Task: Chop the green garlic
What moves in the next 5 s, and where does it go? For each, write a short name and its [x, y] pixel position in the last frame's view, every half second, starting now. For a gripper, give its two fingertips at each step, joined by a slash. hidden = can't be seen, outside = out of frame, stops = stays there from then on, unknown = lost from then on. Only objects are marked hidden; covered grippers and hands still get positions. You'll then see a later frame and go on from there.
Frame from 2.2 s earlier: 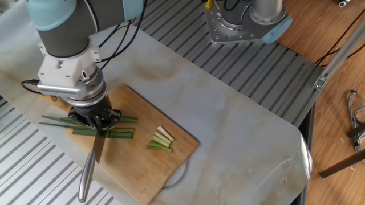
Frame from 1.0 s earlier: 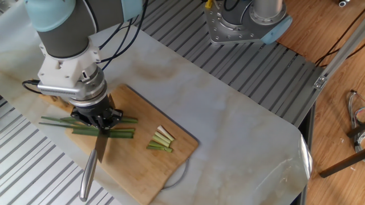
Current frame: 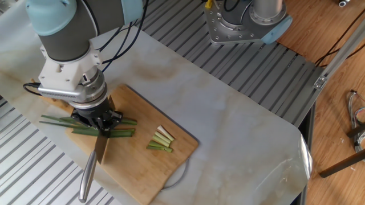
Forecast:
steel kitchen knife: [99, 149] [99, 149] [99, 146] [99, 145] [99, 145] [100, 146] [100, 147] [100, 147] [102, 143] stops
gripper: [106, 132]/[105, 132] [105, 134]/[105, 134] [105, 131]/[104, 131] [106, 129]/[105, 129] [107, 129]/[106, 129] [108, 132]/[107, 132] [107, 131]/[107, 131] [108, 131]/[107, 131] [109, 125]/[108, 125] stops

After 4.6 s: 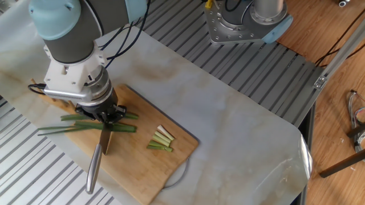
steel kitchen knife: [103, 140] [103, 142] [102, 141] [101, 140] [100, 137] [100, 131] [100, 125] [101, 126] [102, 128] [103, 129] [104, 131]
gripper: [110, 124]/[109, 124] [109, 126]/[109, 126] [108, 125]/[108, 125] [108, 126]/[108, 126] [107, 122]/[106, 122] [107, 113]/[106, 113] [106, 111]/[106, 111] [107, 112]/[106, 112] [108, 114]/[107, 114] [109, 115]/[108, 115] [110, 117]/[109, 117]

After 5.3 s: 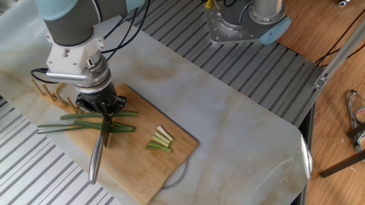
green garlic stalk: [99, 115] [99, 115] [98, 116] [98, 116] [96, 116] [95, 117] [94, 118] stops
thick green garlic stalk: [104, 128] [103, 127] [102, 126] [102, 126] [100, 127] [99, 128] [98, 129] [96, 129] stops
long thin green garlic stalk: [86, 126] [85, 127] [85, 127] [85, 127] [84, 128] [82, 129] [81, 130] stops
gripper: [110, 118]/[109, 118] [109, 117]/[108, 117] [108, 115]/[108, 115] [108, 115]/[108, 115] [108, 119]/[107, 119] [107, 119]/[106, 119] [104, 121]/[104, 121] [105, 125]/[104, 125] [103, 121]/[103, 121] [107, 125]/[106, 125] [108, 122]/[107, 122]

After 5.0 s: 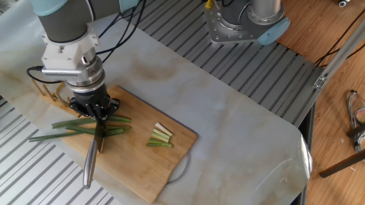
steel kitchen knife: [99, 136] [103, 134] [109, 132] [109, 134] [109, 135] [108, 133] [108, 131] [107, 129] [106, 126] stops
green garlic stalk: [92, 120] [96, 118] [103, 117] [103, 117] [103, 117] [102, 117] [101, 116] [99, 115] stops
thick green garlic stalk: [96, 132] [99, 129] [109, 130] [109, 130] [108, 129] [107, 128] [106, 126] [105, 125] stops
long thin green garlic stalk: [80, 132] [85, 129] [92, 127] stops
gripper: [107, 122]/[107, 122] [110, 121]/[109, 121] [113, 118]/[112, 118] [113, 120]/[113, 120] [113, 122]/[113, 122] [111, 119]/[111, 119] [110, 118]/[110, 118] [109, 114]/[109, 114] [111, 116]/[111, 116] [110, 114]/[109, 114] [112, 121]/[111, 121]

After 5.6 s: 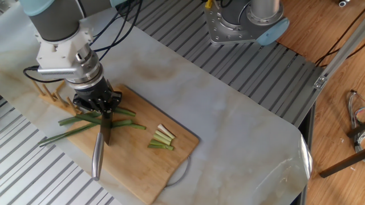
steel kitchen knife: [105, 128] [105, 129] [105, 129] [105, 130] [105, 131] [105, 132] [104, 132] [104, 133] [106, 137] [106, 138] [104, 141]
thick green garlic stalk: [104, 122] [104, 123] [104, 123] [104, 124] [105, 126] [105, 127] [105, 127] [104, 128] [108, 130] stops
long thin green garlic stalk: [91, 126] [90, 126] [90, 126] [88, 127] [82, 129] stops
gripper: [109, 115]/[108, 115] [109, 116]/[108, 116] [109, 118]/[108, 118] [108, 118]/[108, 118] [108, 117]/[108, 117] [110, 121]/[110, 121] [109, 123]/[109, 123] [108, 119]/[108, 119] [110, 123]/[110, 123] [110, 125]/[110, 125] [108, 129]/[108, 129]

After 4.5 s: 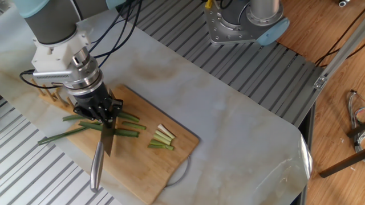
thick green garlic stalk: [108, 130] [107, 130] [106, 129] [107, 129] [107, 128] [108, 125] [108, 122] [108, 121] [106, 123] [105, 125] [104, 126]
gripper: [110, 125]/[110, 125] [108, 129]/[108, 129] [108, 127]/[107, 127] [109, 128]/[108, 128] [108, 123]/[108, 123] [109, 119]/[109, 119] [109, 116]/[109, 116] [110, 119]/[110, 119] [110, 120]/[109, 120] [109, 126]/[108, 126] [107, 122]/[106, 122]

